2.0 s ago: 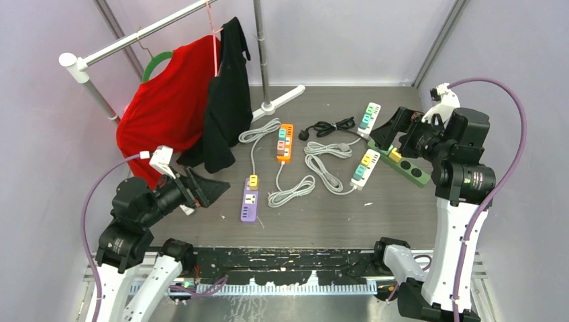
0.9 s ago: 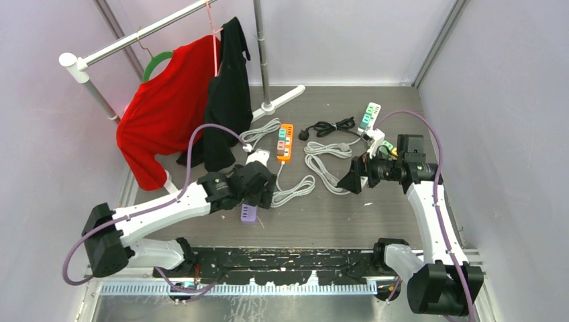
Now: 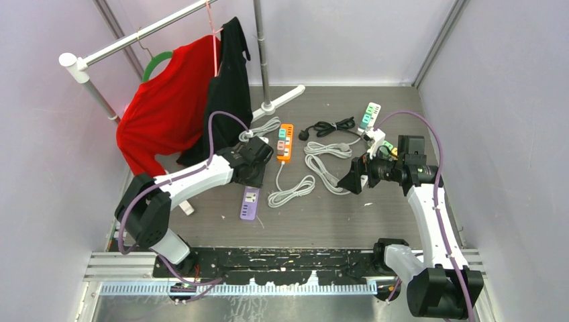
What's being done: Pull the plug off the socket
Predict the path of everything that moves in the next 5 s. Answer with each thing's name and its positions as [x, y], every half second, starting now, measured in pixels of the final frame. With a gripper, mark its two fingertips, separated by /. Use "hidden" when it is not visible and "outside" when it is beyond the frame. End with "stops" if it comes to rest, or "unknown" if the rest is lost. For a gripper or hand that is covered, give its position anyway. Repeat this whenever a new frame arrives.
yellow plug: hidden [267, 183] [275, 186] hidden [299, 192] [299, 192] [299, 192] [299, 192] hidden [301, 194] [301, 193]
purple power strip: [251, 198] [258, 200] [272, 204] [289, 208] stops
orange power strip: [284, 142] [285, 142] [290, 145] [298, 149] stops
pink plug: [281, 148] [281, 148] [289, 150] [299, 155] [300, 156] hidden hidden hidden hidden hidden hidden
orange strip's coiled grey cable: [292, 191] [293, 191] [308, 194] [321, 201] stops
purple strip's coiled grey cable: [260, 131] [263, 130] [271, 138] [279, 146] stops
robot's left gripper: [252, 183]/[258, 184] [261, 184]/[267, 187] [283, 190]/[288, 194] [292, 193]/[306, 204] [272, 197]/[286, 210] [258, 204]/[276, 215] [257, 206]/[274, 216] [269, 208]/[287, 222] [281, 209]/[294, 218] stops
robot's right gripper: [338, 183]/[353, 171] [333, 186]/[345, 175] [332, 188]/[344, 176] [332, 195]/[341, 181] [328, 200]/[336, 183] [297, 200]/[308, 179] [294, 197]/[301, 186] [294, 197]/[300, 187] [296, 195]/[302, 186] stops

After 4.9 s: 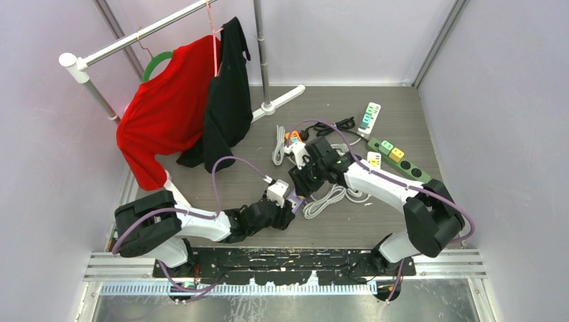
yellow plug: [301, 193] hidden hidden [305, 189] [307, 186] hidden [310, 185] [304, 190] [309, 183] stops
robot's left gripper: [283, 208]/[293, 214] [284, 208]/[294, 214] [284, 207]/[295, 212] [287, 205]/[297, 211] [289, 204]/[299, 209] [291, 203]/[301, 208] [293, 203]/[303, 208] [293, 204]/[303, 209] [280, 203]/[296, 212] [281, 192]/[298, 203] [293, 187]/[310, 194]
robot's right gripper: [298, 193]/[305, 185] [296, 191]/[303, 183] [296, 192]/[303, 184] [300, 190]/[307, 182] [300, 186]/[308, 179] [300, 187]/[308, 179] [304, 185]/[312, 178] [298, 189]/[304, 182] [308, 176]/[314, 173] [305, 177]/[309, 177] [304, 177]/[308, 178]

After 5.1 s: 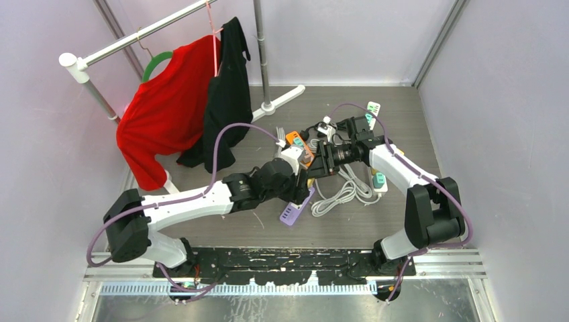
yellow plug: [309, 183] [309, 183] [297, 187] hidden hidden hidden hidden hidden hidden hidden hidden
robot's left gripper: [295, 187]/[309, 193] [302, 186]/[307, 189] [293, 191]/[299, 194] [253, 194]/[259, 195] [220, 192]/[226, 191] [211, 190]/[227, 187] [214, 185]/[233, 181] [236, 192]/[251, 189] [252, 188]/[263, 185] [259, 190]/[270, 191] [248, 189]/[261, 191]
robot's right gripper: [303, 177]/[308, 178] [303, 177]/[308, 178] [302, 177]/[309, 178] [305, 178]/[313, 177] [307, 177]/[315, 176] [309, 176]/[317, 175] [310, 176]/[318, 174] [314, 176]/[322, 174] [315, 177]/[323, 174] [319, 185]/[323, 176] [325, 212]/[311, 189]

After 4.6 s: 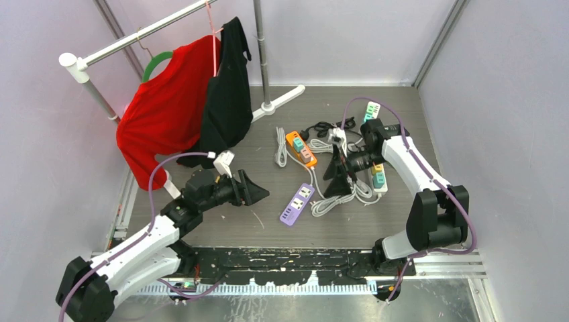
purple power strip: [297, 205] [297, 205] [297, 205] [292, 199] [282, 180] [272, 159] [263, 155] [260, 151] stops
orange power strip: [301, 149] [301, 149] [301, 149] [301, 149] [301, 141] [300, 129] [298, 130] hidden hidden [298, 130] [300, 133]
pink plug: [306, 154] [306, 154] [306, 154] [306, 154] hidden hidden [303, 133] hidden hidden [303, 133] [304, 135]
orange strip's coiled grey cable: [333, 200] [333, 200] [333, 200] [333, 199] [329, 192] [325, 180] [325, 179] [326, 179] [326, 179] stops
purple strip's coiled grey cable: [281, 147] [281, 147] [281, 147] [280, 145] [279, 143] hidden hidden [273, 125] stops
robot's left gripper: [257, 191]/[268, 192] [243, 190]/[257, 193] [235, 192]/[251, 196] [232, 193]/[248, 197] [227, 194]/[243, 198] [225, 194]/[242, 198] [225, 194]/[242, 198] [227, 196]/[243, 200] [233, 200]/[246, 201] [227, 178]/[247, 186] [222, 174]/[244, 187]
robot's right gripper: [324, 195]/[323, 178] [319, 216]/[303, 195] [305, 212]/[290, 192] [300, 205]/[291, 193] [287, 181]/[282, 169] [275, 163]/[272, 151] [260, 157]/[259, 138] [266, 164]/[266, 141] [314, 181]/[325, 160] [320, 176]/[336, 165] [317, 182]/[330, 169]

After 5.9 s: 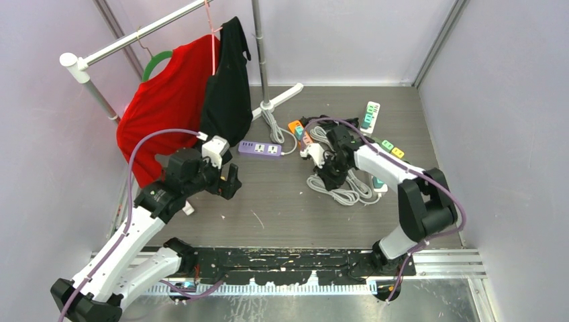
orange power strip: [303, 138] [322, 166] [327, 173] [328, 175] [328, 176] [314, 192] [297, 213] stops
pink plug: [307, 141] [329, 170] [336, 177] [338, 179] [339, 179] [327, 193] [313, 211] stops
orange strip's coiled grey cable: [333, 190] [369, 218] [381, 224] [381, 224] [381, 224] [376, 221] [370, 218] stops
robot's left gripper: [219, 171]/[241, 183] [219, 171]/[241, 183] [219, 171]/[241, 183] [221, 172]/[242, 184] [221, 172]/[242, 184] [222, 172]/[243, 184] [222, 172]/[243, 185] [228, 174]/[247, 189] [264, 176]/[273, 187] [278, 208]/[285, 234] [280, 203]/[286, 226]
robot's right gripper: [328, 188]/[329, 186] [364, 217]/[364, 214] [371, 221]/[373, 200] [326, 171]/[340, 155] [324, 180]/[337, 167] [322, 186]/[330, 176] [302, 220]/[301, 205] [307, 211]/[308, 191] [316, 215]/[307, 187] [315, 217]/[312, 198] [314, 216]/[312, 197]

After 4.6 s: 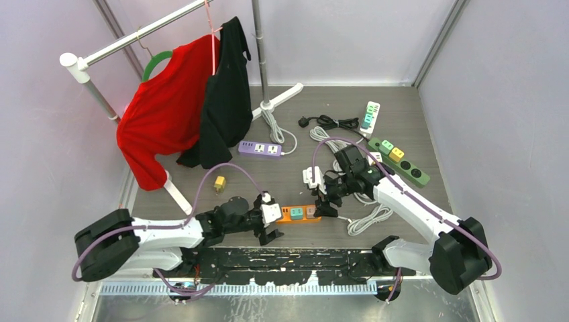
pink plug: [313, 212] [313, 212] [314, 211] [315, 211] [315, 211] [316, 210] [316, 210] [316, 211] [318, 207] [320, 195] [317, 189]
robot's left gripper: [278, 207]/[284, 233] [282, 203]/[287, 225] [288, 208]/[291, 221] [290, 207]/[293, 221] [289, 210]/[292, 222] [289, 209]/[291, 222] [290, 209]/[292, 222] [290, 208]/[292, 221] [290, 210]/[292, 222] [285, 206]/[290, 222] [282, 191]/[293, 210]
robot's right gripper: [314, 215]/[312, 196] [314, 216]/[312, 197] [312, 217]/[309, 203] [312, 214]/[311, 205] [313, 215]/[311, 207] [313, 212]/[312, 205] [314, 216]/[312, 208] [316, 213]/[315, 205] [311, 211]/[311, 203] [318, 200]/[319, 192] [312, 182]/[316, 179]

